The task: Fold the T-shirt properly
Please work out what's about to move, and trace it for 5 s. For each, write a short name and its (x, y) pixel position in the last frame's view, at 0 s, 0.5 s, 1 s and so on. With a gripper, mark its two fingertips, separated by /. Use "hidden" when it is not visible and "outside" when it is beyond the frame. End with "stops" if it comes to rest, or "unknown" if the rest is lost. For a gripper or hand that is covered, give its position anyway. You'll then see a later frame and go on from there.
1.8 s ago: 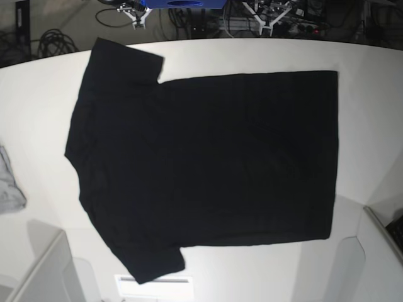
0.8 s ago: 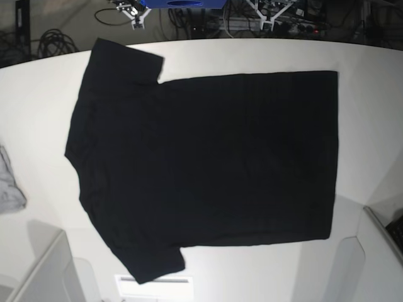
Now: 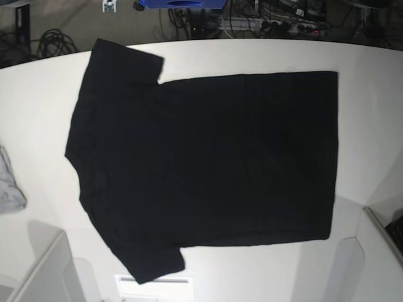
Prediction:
robot's left gripper: outside (324, 19)/(324, 19) (367, 49)/(367, 49) (376, 55)/(355, 57) (365, 63)/(343, 63) (376, 62)/(356, 63) (362, 69)/(341, 69) (355, 71)/(336, 73) (340, 83)/(323, 86) (333, 92)/(317, 95) (319, 91)/(318, 91)
robot's right gripper: outside (90, 19)/(89, 19) (78, 66)/(78, 65) (92, 94)/(79, 87) (76, 86)/(67, 78) (88, 84)/(79, 77) (97, 83)/(87, 77) (96, 77)/(95, 77) stops

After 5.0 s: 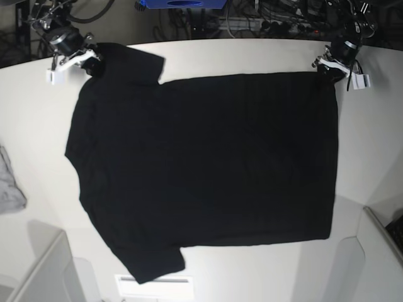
black T-shirt: (196, 160) (197, 157) (200, 143) (200, 141) (201, 139) (202, 142) (202, 151) (204, 159) (206, 163) (208, 165) (208, 166)
robot's left gripper: (319, 91)/(318, 91) (319, 84)/(319, 84) (320, 69)/(320, 69) (322, 61)/(321, 61) (323, 70)/(323, 70) (324, 83)/(324, 83) (328, 95)/(328, 95) (337, 107)/(337, 107) (341, 114)/(340, 114) (344, 118)/(343, 118) (341, 121)/(341, 121)
robot's right gripper: (96, 77)/(95, 76) (92, 75)/(91, 75) (90, 61)/(90, 61) (94, 51)/(94, 51) (89, 74)/(88, 74) (92, 93)/(91, 93) (87, 110)/(86, 110) (84, 133)/(84, 132) (91, 141)/(90, 141) (100, 158)/(100, 158) (102, 160)/(101, 159)

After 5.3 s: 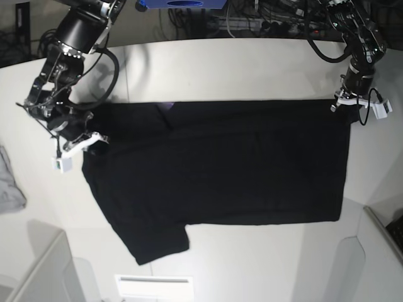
black T-shirt: (208, 166) (208, 166) (208, 166) (208, 166) (208, 166) (208, 166) (208, 166) (208, 166) (208, 165) (207, 155) (205, 139)
robot's left gripper: (344, 126)/(343, 126) (346, 129)/(342, 132) (350, 126)/(337, 137) (366, 92)/(353, 103) (356, 80)/(344, 91) (357, 87)/(344, 98) (356, 102)/(347, 115) (351, 110)/(347, 116) (346, 113)/(345, 113) (348, 100)/(348, 101) (348, 88)/(347, 88)
robot's right gripper: (100, 157)/(99, 157) (104, 159)/(96, 156) (101, 150)/(90, 145) (81, 118)/(71, 111) (86, 109)/(79, 97) (88, 120)/(82, 108) (88, 121)/(82, 110) (88, 121)/(82, 110) (82, 118)/(81, 118) (80, 101)/(80, 100) (75, 88)/(74, 87)

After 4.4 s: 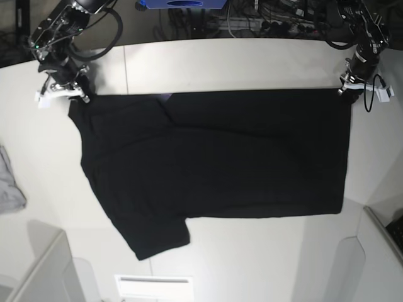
black T-shirt: (207, 159) (206, 143) (204, 126) (204, 119) (210, 118) stops
robot's left gripper: (348, 104)/(348, 105) (347, 88)/(347, 89) (348, 76)/(347, 76) (347, 67)/(346, 67) (369, 62)/(356, 72) (395, 81)/(379, 92) (398, 111)/(398, 111) (371, 118)/(371, 118) (372, 132)/(372, 132) (374, 129)/(374, 129) (374, 129)/(374, 129)
robot's right gripper: (82, 106)/(82, 106) (75, 91)/(74, 90) (74, 73)/(73, 72) (75, 67)/(74, 66) (79, 71)/(70, 61) (47, 87)/(38, 77) (77, 146)/(66, 138) (90, 175)/(79, 167) (107, 196)/(96, 189) (111, 206)/(97, 195) (120, 201)/(110, 195)

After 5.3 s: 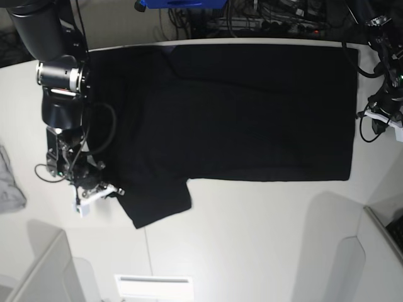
black T-shirt: (210, 118) (210, 118) (210, 118) (210, 118) (210, 118) (210, 118) (209, 117) (209, 117) (209, 115) (209, 112) (209, 108)
robot's left gripper: (376, 135)/(375, 135) (383, 154)/(362, 163) (365, 166)/(344, 176) (354, 183)/(332, 192) (345, 185)/(337, 189) (336, 185)/(335, 185) (333, 186)/(332, 187) (347, 182)/(346, 183) (341, 181)/(340, 181) (351, 173)/(350, 173) (353, 159)/(352, 159)
robot's right gripper: (115, 197)/(111, 194) (114, 195)/(114, 195) (114, 195)/(114, 195) (114, 195)/(114, 194) (114, 195)/(114, 195) (113, 195)/(113, 195) (109, 202)/(108, 202) (107, 199)/(106, 199) (106, 195)/(106, 195) (94, 189)/(93, 189) (95, 178)/(95, 178)

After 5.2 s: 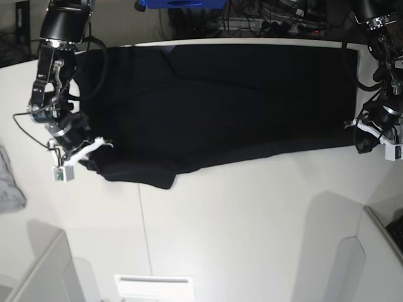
black T-shirt: (209, 106) (209, 100) (210, 94) (211, 89) (212, 86) (212, 85) (212, 85) (212, 84) (212, 81) stops
robot's left gripper: (360, 153)/(359, 153) (356, 140)/(355, 140) (354, 128)/(353, 128) (360, 113)/(359, 113) (358, 105)/(357, 105) (357, 98)/(356, 98) (355, 91)/(354, 91) (361, 97)/(360, 97) (363, 95)/(362, 95) (356, 88)/(355, 88) (359, 88)/(346, 86)
robot's right gripper: (96, 175)/(96, 174) (86, 163)/(86, 163) (81, 152)/(81, 152) (83, 136)/(82, 136) (81, 119)/(81, 119) (83, 104)/(83, 104) (84, 97)/(84, 97) (76, 110)/(76, 110) (71, 99)/(71, 99) (84, 88)/(83, 88) (81, 87)/(72, 83)

